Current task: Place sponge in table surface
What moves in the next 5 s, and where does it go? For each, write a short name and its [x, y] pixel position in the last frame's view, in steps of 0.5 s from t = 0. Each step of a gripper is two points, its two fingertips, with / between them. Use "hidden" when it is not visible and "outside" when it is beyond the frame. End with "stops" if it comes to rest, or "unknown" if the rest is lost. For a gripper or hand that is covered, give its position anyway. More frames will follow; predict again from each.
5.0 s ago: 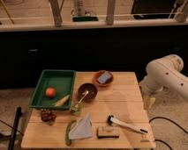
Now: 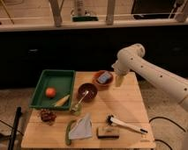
robot's right gripper: [117, 87]/[113, 69] [115, 85]/[111, 68] [114, 84]/[110, 67] [114, 83]/[110, 67] [114, 83]/[111, 67] [115, 83]/[111, 68] [115, 84]/[111, 69] [112, 82]/[106, 67] [109, 82]/[102, 68] [108, 83]/[100, 70] [106, 83]/[98, 70]

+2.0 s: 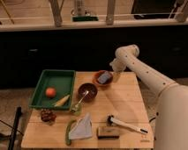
robot's right gripper: [114, 83]/[111, 67] [115, 83]/[111, 68] [115, 84]/[111, 69] [112, 82]/[106, 67] [109, 82]/[102, 68] [108, 83]/[100, 70] [106, 83]/[98, 70] [105, 82]/[98, 72] [105, 83]/[99, 74] [106, 84]/[99, 74] [106, 84]/[99, 74]

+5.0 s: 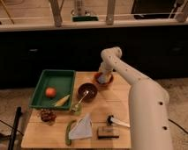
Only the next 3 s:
blue sponge: [104, 78] [104, 78] [108, 78] [111, 78] [115, 77] [118, 77] [122, 76]
robot's right gripper: [106, 84]/[99, 74] [105, 84]/[100, 76] [104, 80]/[103, 79] [106, 76]/[105, 75] [108, 73]/[107, 72] [113, 74]/[112, 73] [118, 76]/[117, 75]

